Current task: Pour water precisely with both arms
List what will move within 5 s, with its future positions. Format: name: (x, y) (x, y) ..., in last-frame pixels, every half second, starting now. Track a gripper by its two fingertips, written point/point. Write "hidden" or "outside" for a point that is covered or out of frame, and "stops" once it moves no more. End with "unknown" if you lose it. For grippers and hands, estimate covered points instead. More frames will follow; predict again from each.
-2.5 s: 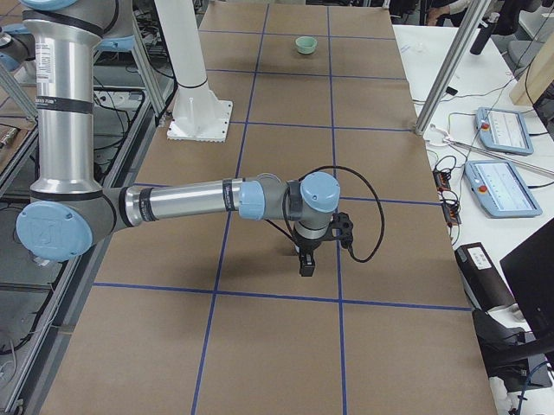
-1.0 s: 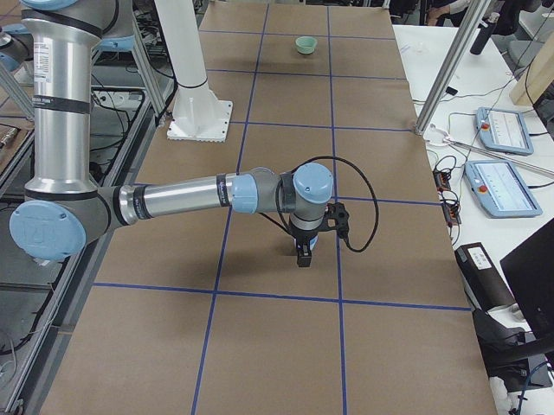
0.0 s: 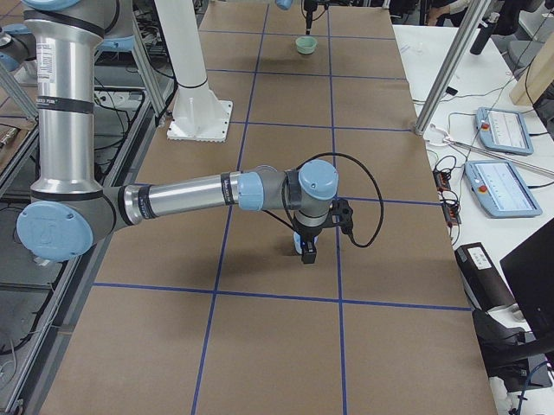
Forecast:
pale green bowl: (306, 45) (308, 47) (310, 49) (309, 64) (305, 92) (302, 118) stops
robot's left gripper: (310, 32)/(309, 38) (306, 42)/(305, 47) (306, 48)/(306, 48) (315, 63)/(315, 63) (306, 101)/(306, 101) (302, 115)/(302, 115) (301, 118)/(301, 118) (301, 117)/(301, 118) (301, 117)/(301, 118) (304, 104)/(306, 111) (303, 89)/(306, 97)
robot's right gripper: (301, 231)/(305, 259) (300, 231)/(305, 259) (300, 231)/(305, 259) (301, 231)/(306, 258) (301, 231)/(306, 258) (300, 231)/(305, 258) (302, 233)/(309, 261) (304, 235)/(311, 262) (304, 235)/(311, 262) (307, 230)/(317, 256) (296, 216)/(311, 238)

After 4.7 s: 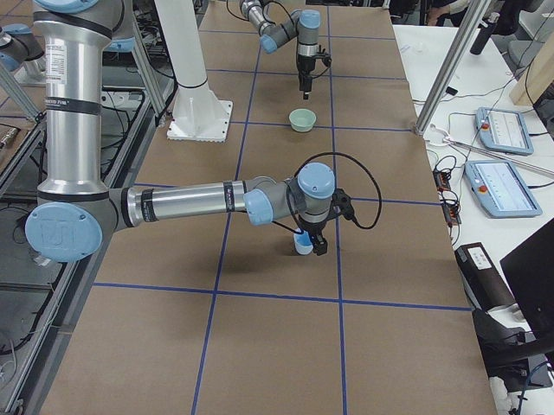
light blue cup: (305, 240) (305, 240) (305, 240) (305, 240) (305, 240) (305, 239) (306, 237) (311, 231) (314, 212) (317, 165) (318, 133)
robot's left gripper: (304, 95)/(307, 103) (303, 89)/(306, 97) (303, 89)/(307, 96) (303, 89)/(307, 96) (303, 89)/(307, 96) (303, 89)/(307, 96) (304, 88)/(307, 96) (304, 88)/(308, 96) (311, 82)/(315, 89) (318, 67)/(321, 74) (319, 66)/(321, 73)
robot's right gripper: (305, 225)/(317, 250) (288, 215)/(304, 235) (283, 226)/(300, 246) (280, 231)/(292, 254) (283, 234)/(295, 256) (290, 233)/(301, 254) (298, 231)/(310, 251) (303, 230)/(313, 246) (320, 207)/(329, 220) (325, 162)/(334, 172) (309, 123)/(317, 131)

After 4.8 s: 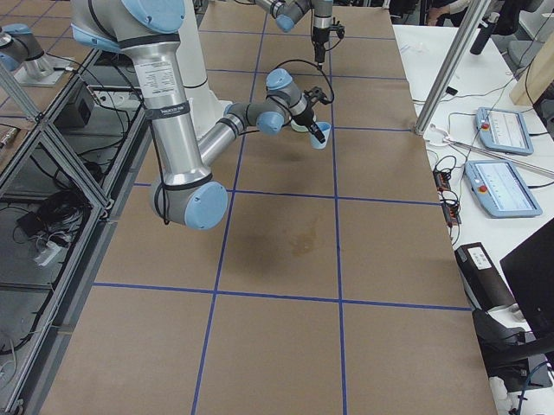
light blue cup: (319, 135) (315, 130) (310, 125) (306, 119) (305, 120) (304, 121) (303, 116) (303, 113) (305, 111) (306, 114) (307, 122)
robot's right gripper: (316, 135)/(324, 143) (302, 115)/(308, 122) (300, 120)/(308, 124) (302, 122)/(312, 122) (301, 126)/(312, 122) (300, 125)/(312, 119) (300, 121)/(311, 114) (299, 120)/(310, 112) (301, 120)/(312, 111) stops

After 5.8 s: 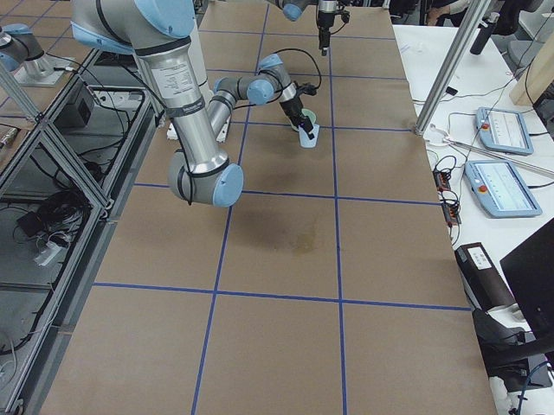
light blue cup: (309, 135) (307, 164) (305, 193) (302, 214) (300, 229) (298, 235) (296, 235) (294, 234) stops
robot's right gripper: (305, 136)/(312, 139) (312, 169)/(319, 178) (302, 201)/(306, 215) (293, 227)/(294, 243) (297, 226)/(297, 243) (296, 229)/(295, 245) (295, 230)/(294, 246) (294, 224)/(293, 246) (291, 217)/(291, 240) (289, 216)/(289, 239) (292, 218)/(292, 243)

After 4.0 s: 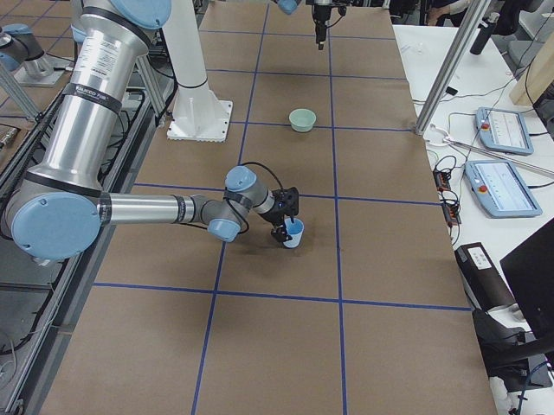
pale green bowl: (302, 120) (302, 120) (302, 120) (302, 120) (302, 119) (305, 114) (307, 109) (308, 94) (306, 68) (306, 52) (304, 50)
robot's left gripper: (319, 48)/(322, 53) (320, 48)/(322, 54) (316, 59)/(319, 66) (312, 90)/(315, 99) (307, 106)/(309, 117) (305, 110)/(306, 119) (306, 114)/(306, 114) (310, 84)/(310, 84) (308, 60)/(308, 60) (311, 48)/(311, 48) (310, 45)/(310, 46)
robot's right gripper: (291, 217)/(291, 240) (289, 216)/(289, 239) (292, 218)/(292, 243) (300, 225)/(304, 251) (312, 224)/(319, 251) (318, 221)/(326, 248) stops

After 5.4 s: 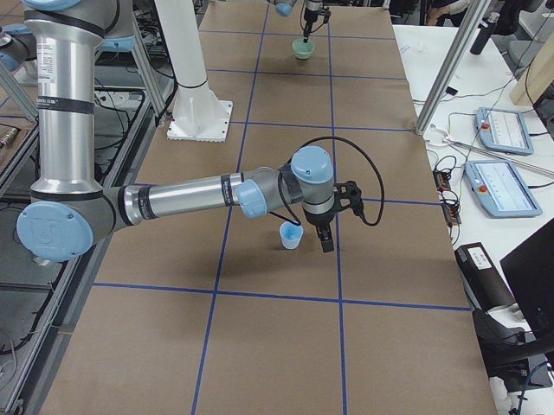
robot's left gripper: (307, 46)/(307, 46) (304, 45)/(304, 46) (307, 39)/(305, 44) (318, 12)/(316, 19) outside/(316, 2) outside/(314, 1) outside/(315, 1) outside outside outside/(311, 2) outside/(310, 2)
robot's right gripper: (320, 221)/(328, 248) (320, 221)/(328, 248) (320, 221)/(327, 248) (315, 226)/(321, 254) (304, 234)/(305, 262) (304, 235)/(305, 264) (308, 231)/(310, 260) (305, 233)/(307, 262) (304, 235)/(307, 264) (305, 236)/(309, 264) (303, 239)/(307, 268)

